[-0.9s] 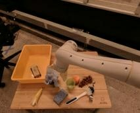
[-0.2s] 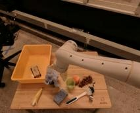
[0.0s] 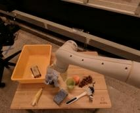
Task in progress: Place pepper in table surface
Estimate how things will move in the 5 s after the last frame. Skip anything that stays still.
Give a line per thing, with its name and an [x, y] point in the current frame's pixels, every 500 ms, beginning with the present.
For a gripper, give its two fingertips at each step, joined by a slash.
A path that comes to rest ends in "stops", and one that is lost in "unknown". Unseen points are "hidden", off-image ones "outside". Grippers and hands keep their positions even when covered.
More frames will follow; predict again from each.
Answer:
robot's right gripper: [63, 79]/[49, 68] [63, 79]/[49, 68] [63, 79]/[49, 68] [67, 79]/[55, 67] [80, 78]/[69, 66] [81, 70]/[70, 60] [80, 67]/[68, 59] [78, 66]/[67, 58] [72, 63]/[60, 57] [68, 63]/[55, 59] [63, 66]/[50, 62]

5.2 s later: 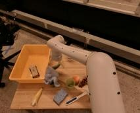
green pepper: [57, 66] [57, 66] [57, 66] [57, 66] [57, 66] [57, 66] [57, 66] [56, 65] [57, 63] [61, 58] [63, 57]
robot's right gripper: [62, 66]/[49, 63] [61, 67]/[48, 64] [60, 68]/[47, 66] [60, 68]/[47, 66] [59, 67]/[47, 65] [59, 67]/[47, 65] [60, 68]/[50, 66] [57, 66]/[54, 65] [59, 60]/[58, 60] [64, 54]/[63, 54] [67, 53]/[65, 52]

